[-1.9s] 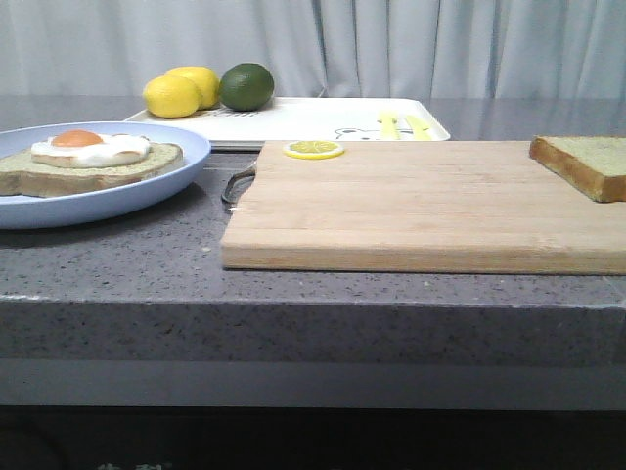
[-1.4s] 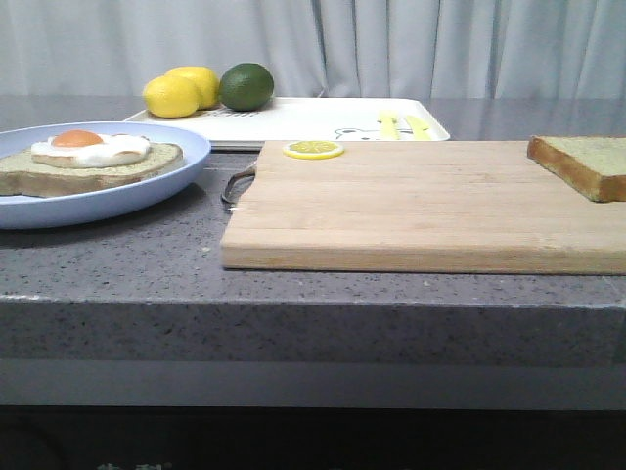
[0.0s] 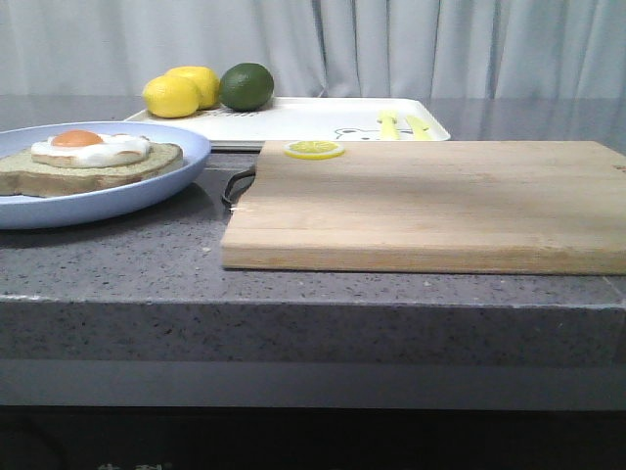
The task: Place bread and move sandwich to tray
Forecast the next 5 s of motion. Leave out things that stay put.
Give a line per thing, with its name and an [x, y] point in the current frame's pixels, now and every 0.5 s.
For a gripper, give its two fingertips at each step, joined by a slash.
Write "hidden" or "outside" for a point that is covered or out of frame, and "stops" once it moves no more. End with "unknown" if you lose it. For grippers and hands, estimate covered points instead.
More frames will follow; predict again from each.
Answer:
plain bread slice: hidden [39, 32] [48, 78] [61, 114] [71, 115] [75, 120] [79, 125] stops
robot's right gripper: outside outside [146, 56]/[151, 69] [152, 80]/[156, 92] [142, 62]/[158, 107] [147, 67]/[171, 113] [217, 79]/[257, 115] outside outside outside outside

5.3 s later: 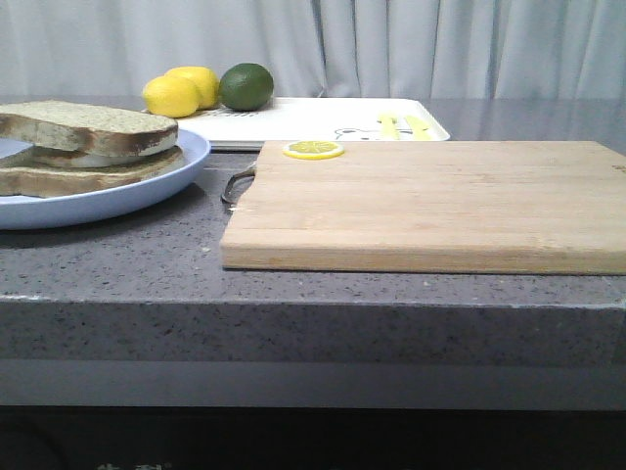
plain bread slice: [82, 127] [82, 127] [82, 127] [81, 127] [85, 119] [116, 100] [175, 80] [229, 67] [241, 80] stops
light blue plate: [76, 176] [76, 176] [76, 176] [75, 175] [76, 168] [105, 148] [168, 123] [223, 103] [233, 112] stops
bread slice with fried egg: [86, 166] [86, 166] [86, 166] [85, 166] [86, 161] [115, 143] [176, 117] [230, 97] [241, 106] stops
robot's left gripper: outside outside outside outside outside outside [90, 42]/[92, 40] [134, 98]/[137, 96] [139, 102]/[159, 82] [123, 53]/[149, 29] outside

